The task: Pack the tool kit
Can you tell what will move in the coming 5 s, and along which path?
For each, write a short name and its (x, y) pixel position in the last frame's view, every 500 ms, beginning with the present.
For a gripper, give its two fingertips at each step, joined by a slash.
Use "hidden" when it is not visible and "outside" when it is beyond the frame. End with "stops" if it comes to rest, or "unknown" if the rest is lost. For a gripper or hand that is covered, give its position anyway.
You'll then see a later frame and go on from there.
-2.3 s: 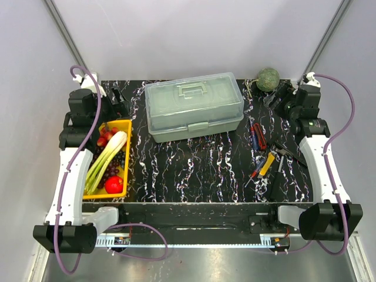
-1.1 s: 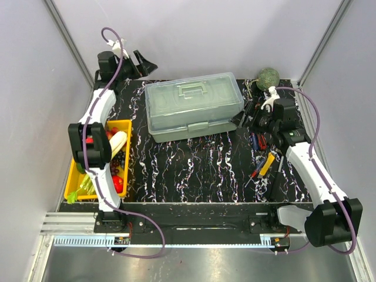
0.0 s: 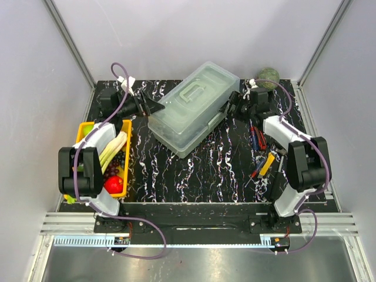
green toolbox with clear lid: (193, 109) (185, 104) stops
robot's left gripper: (156, 107)/(165, 106) (155, 115)/(166, 117) (152, 96)/(164, 92) (159, 116)/(169, 111) (156, 124)/(166, 121) (148, 107)/(163, 105) (153, 95)/(169, 91) (158, 100)/(172, 95) (161, 102)/(174, 97) stops
robot's right gripper: (219, 111)/(232, 116) (209, 106)/(222, 111) (207, 97)/(218, 102) (199, 109)/(205, 111) (198, 117)/(204, 119) (198, 121)/(214, 125) (221, 99)/(232, 107) (212, 102)/(216, 111) (211, 100)/(210, 109) (209, 100)/(207, 111) (208, 104)/(207, 111)

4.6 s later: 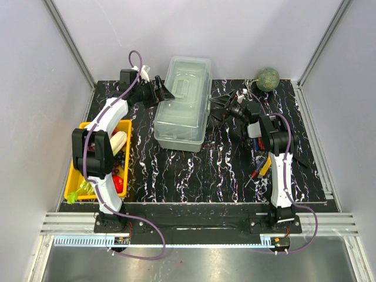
green toolbox with clear lid: (183, 105) (183, 105) (183, 105) (183, 105) (183, 105) (183, 105) (183, 105) (183, 105) (183, 105) (188, 105) (191, 107)
robot's left gripper: (162, 103)/(175, 98) (162, 103)/(174, 98) (162, 104)/(174, 98) (161, 103)/(173, 98) (161, 103)/(172, 98) (161, 104)/(173, 98) (160, 104)/(172, 97) (149, 92)/(165, 87) (152, 105)/(168, 101) (168, 115)/(179, 114) (158, 116)/(175, 116)
robot's right gripper: (209, 100)/(207, 111) (207, 105)/(207, 111) (207, 105)/(208, 111) (207, 104)/(209, 111) (208, 103)/(209, 110) (211, 103)/(210, 110) (214, 111)/(214, 123) (220, 106)/(228, 116) (198, 99)/(212, 101) (199, 107)/(214, 107) (195, 88)/(213, 88)

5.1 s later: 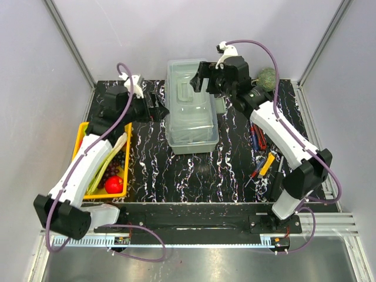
robot's left gripper: (151, 111)/(169, 111) (141, 112)/(161, 112) (143, 112)/(162, 112) (147, 112)/(166, 112) (153, 113)/(171, 112) (163, 102)/(178, 99) (174, 95)/(181, 92) (178, 94)/(182, 93) (184, 91)/(185, 91) (180, 86)/(181, 85) (169, 81)/(170, 81)
robot's right gripper: (192, 82)/(211, 81) (181, 81)/(192, 81) (176, 88)/(188, 89) (171, 88)/(182, 90) (171, 86)/(180, 90) (172, 84)/(177, 89) (174, 83)/(178, 89) (184, 79)/(190, 86) (212, 88)/(221, 95) (220, 110)/(230, 116) (209, 119)/(217, 122)

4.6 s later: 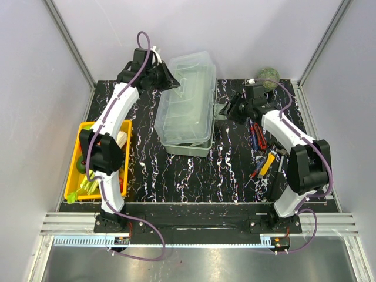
green toolbox with clear lid: (187, 105) (185, 103) (183, 101) (187, 99) (192, 99) (192, 99) (190, 100) stops
robot's left gripper: (178, 84)/(178, 84) (168, 81)/(169, 81) (159, 80)/(160, 80) (151, 83)/(151, 82) (146, 89)/(151, 84) (146, 101)/(152, 96) (137, 111)/(144, 106) (138, 118)/(141, 116) (139, 117)/(141, 116) (131, 110)/(132, 110) (129, 100)/(137, 95)
robot's right gripper: (220, 113)/(228, 118) (211, 121)/(218, 124) (216, 124)/(216, 124) (229, 120)/(229, 120) (241, 121)/(241, 121) (243, 121)/(243, 121) (243, 121)/(243, 121) (242, 121)/(242, 121) (241, 119)/(242, 119) (241, 119)/(241, 119) (239, 113)/(246, 118)

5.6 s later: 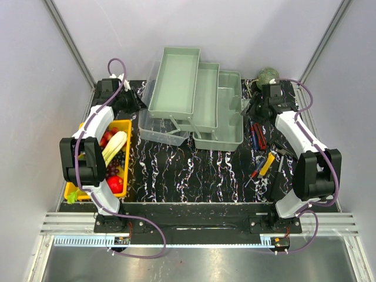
green toolbox with clear lid: (191, 101) (190, 107) stops
red and black utility knife: (260, 136) (260, 136) (260, 136) (260, 136) (260, 136) (262, 134) (253, 124) (230, 101) (202, 105) (195, 110) (196, 115)
robot's left gripper: (144, 108)/(146, 107) (142, 123)/(142, 122) (130, 109)/(140, 106) (123, 95)/(134, 91) (123, 96)/(134, 90) (124, 97)/(136, 91) (123, 96)/(136, 89) (122, 96)/(137, 87) (121, 95)/(137, 86) (121, 96)/(137, 88) (123, 97)/(139, 89)
robot's right gripper: (243, 114)/(252, 119) (253, 121)/(263, 128) (258, 134)/(268, 139) (259, 135)/(267, 137) (256, 135)/(264, 138) (261, 135)/(264, 136) (266, 124)/(271, 126) (232, 99)/(237, 101) (196, 109)/(201, 110) (193, 108)/(201, 111) (202, 97)/(216, 99)

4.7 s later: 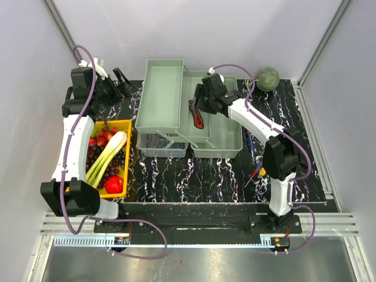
yellow utility knife: (267, 165) (267, 165) (267, 165) (267, 165) (267, 165) (269, 154) (266, 123) (223, 100) (192, 107) (186, 114) (187, 117)
blue and red screwdriver: (255, 172) (255, 172) (255, 172) (255, 172) (255, 173) (249, 167) (243, 161) stops
robot's left gripper: (122, 97)/(137, 89) (126, 97)/(141, 89) (141, 100)/(155, 95) (139, 105)/(154, 99) (139, 100)/(154, 93) (139, 99)/(154, 93) (136, 100)/(152, 93) (130, 100)/(148, 93) (126, 102)/(144, 95) stops
robot's right gripper: (192, 107)/(204, 110) (234, 91)/(248, 96) (268, 144)/(277, 152) (266, 167)/(271, 172) (265, 164)/(271, 169) (268, 164)/(268, 164) (276, 125)/(276, 125) (217, 91)/(217, 91) (191, 107)/(191, 107) (186, 115)/(190, 116) (189, 113)/(196, 114)

